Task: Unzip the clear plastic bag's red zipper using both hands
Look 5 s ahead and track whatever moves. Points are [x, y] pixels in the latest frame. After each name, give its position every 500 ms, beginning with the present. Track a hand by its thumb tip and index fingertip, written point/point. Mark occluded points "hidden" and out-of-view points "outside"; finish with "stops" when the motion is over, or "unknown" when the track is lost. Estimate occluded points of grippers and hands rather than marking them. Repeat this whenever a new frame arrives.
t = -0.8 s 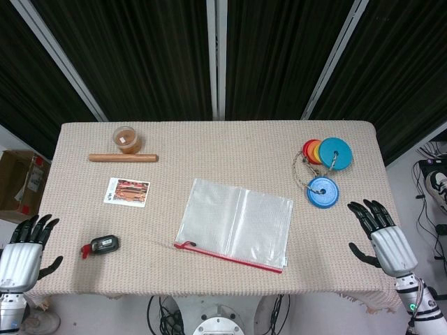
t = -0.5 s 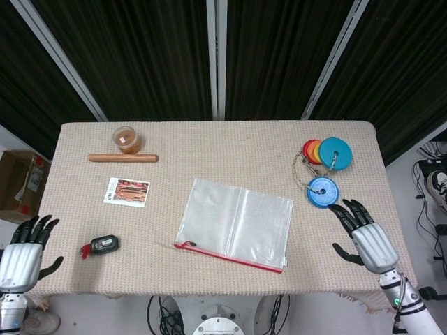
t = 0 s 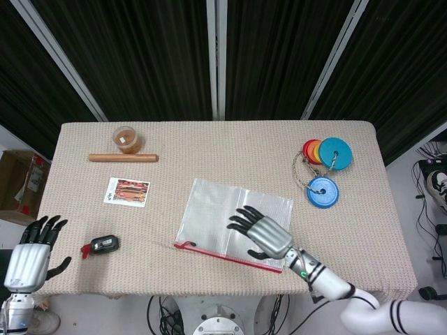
clear plastic bag with red zipper: [235, 224] [235, 224] [235, 224] [235, 224] [237, 221] [237, 219] [237, 219] [236, 220] [235, 218] [231, 217] [228, 218]
left robot hand: [70, 258]/[66, 221] [74, 258]/[71, 221] [77, 258]/[75, 221] [82, 256]/[78, 219] [137, 246]/[144, 211] [184, 239]/[187, 209] [187, 230]/[191, 209] [187, 229]/[191, 212] [185, 224]/[186, 213] [183, 221]/[183, 213] [181, 217]/[182, 212]
right robot hand: [248, 252]/[227, 227] [216, 249]/[202, 234] [190, 246]/[181, 240] [185, 244]/[180, 239] [182, 232]/[170, 223] [186, 227]/[175, 219] [187, 225]/[175, 217] [188, 227]/[177, 218] [193, 228]/[184, 222] [197, 230]/[190, 228] [197, 230]/[190, 228]

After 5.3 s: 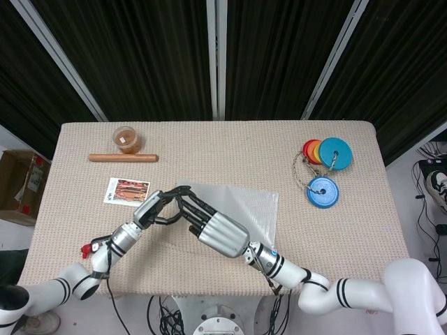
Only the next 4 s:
clear plastic bag with red zipper: [226, 218] [226, 223] [224, 221] [218, 217] [213, 212] [211, 209] [212, 208] [218, 210] [219, 210]
left robot hand: [180, 215]/[182, 210] [176, 206]/[177, 200] [173, 199]/[172, 194] [165, 189]/[164, 184] [158, 183]/[156, 178] [155, 182]/[153, 177] [155, 186]/[153, 177] [160, 207]/[162, 178] [102, 214]/[102, 180]
right robot hand: [196, 230]/[189, 228] [198, 230]/[191, 226] [207, 231]/[200, 227] [227, 239]/[221, 235] [244, 250]/[239, 246] [256, 260]/[250, 257] [265, 262]/[256, 255] [275, 257]/[252, 231] [313, 234]/[301, 198]

